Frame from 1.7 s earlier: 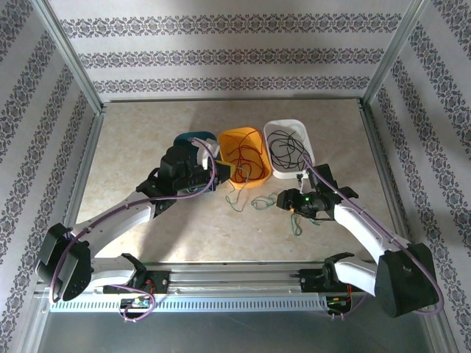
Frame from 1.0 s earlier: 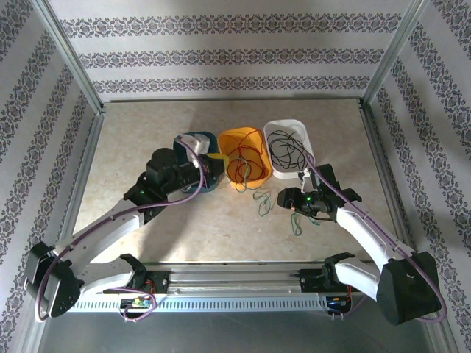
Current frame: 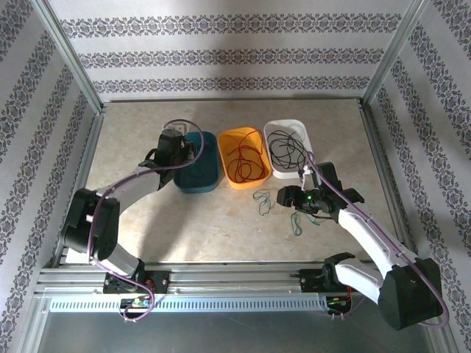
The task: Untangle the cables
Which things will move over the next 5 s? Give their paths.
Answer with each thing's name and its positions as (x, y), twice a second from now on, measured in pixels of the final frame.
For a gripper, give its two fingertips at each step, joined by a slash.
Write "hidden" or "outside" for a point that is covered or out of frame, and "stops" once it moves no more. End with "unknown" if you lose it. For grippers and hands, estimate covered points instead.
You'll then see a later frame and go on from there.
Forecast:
green cable: (193, 152) (196, 158) (200, 161) (202, 162) (202, 162) (202, 162) (202, 162) (202, 162) (202, 162) (202, 162) hidden
green cable: (263, 202) (263, 202) (263, 202) (263, 202) (263, 202) (263, 199) (265, 193) (266, 190) (266, 189) (266, 187) (283, 198)
robot's left gripper: (188, 145)/(188, 145) (195, 153)/(195, 153) (195, 144)/(203, 144) (208, 130)/(226, 135) (236, 187)/(250, 197) (230, 183)/(246, 190) (236, 182)/(251, 191) (254, 186)/(261, 191) (258, 186)/(260, 187) (252, 180)/(252, 180) (227, 159)/(227, 159)
robot's right gripper: (278, 198)/(290, 203) (278, 200)/(291, 204) (279, 200)/(292, 204) (273, 205)/(287, 208) (265, 207)/(278, 207) (268, 205)/(274, 204) (272, 198)/(272, 198) (270, 195)/(270, 195) (269, 195)/(269, 195) (271, 188)/(271, 188) (279, 188)/(291, 188)

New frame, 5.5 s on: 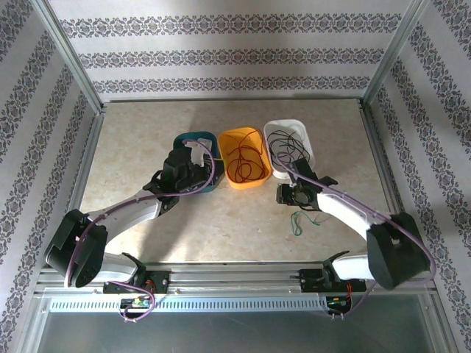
green cable: hidden (285, 188) (284, 178) (284, 177) (279, 178) (271, 182) (245, 162) (204, 161) hidden hidden hidden
green cable: (302, 222) (302, 222) (302, 222) (302, 222) (302, 222) (302, 222) (302, 222) (302, 222) (302, 223) (298, 221) (281, 211)
white plastic bin: (289, 149) (289, 146) (288, 140) stops
black cables: (288, 150) (287, 147) (287, 142) stops
robot's left gripper: (225, 162)/(225, 162) (226, 164)/(226, 164) (231, 168)/(231, 168) (242, 173)/(244, 174) (258, 173)/(266, 177) (262, 170)/(262, 170) (238, 153)/(238, 153) (182, 140)/(188, 138) (192, 138)/(210, 137) (205, 141)/(224, 143) (206, 144)/(224, 145)
robot's right gripper: (282, 196)/(293, 197) (294, 193)/(304, 195) (298, 191)/(298, 191) (299, 190)/(299, 190) (288, 184)/(288, 184) (281, 187)/(281, 187) (280, 181)/(290, 184) (284, 187)/(296, 192) (293, 205)/(306, 210) (296, 215)/(305, 217) (296, 214)/(296, 214)

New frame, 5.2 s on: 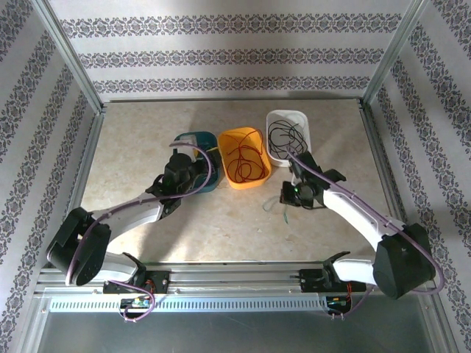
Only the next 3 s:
green cable: (276, 207) (206, 155) stops
robot's left gripper: (197, 151)/(216, 149) (157, 160)/(178, 152) (153, 163)/(174, 155) (122, 175)/(149, 163) (110, 192)/(136, 182) (130, 168)/(156, 165) (133, 166)/(158, 164)
robot's right gripper: (284, 200)/(285, 200) (212, 148)/(212, 148) (233, 147)/(248, 149) (302, 166)/(328, 171) (307, 173)/(334, 175) (313, 163)/(339, 166) (310, 158)/(335, 160)

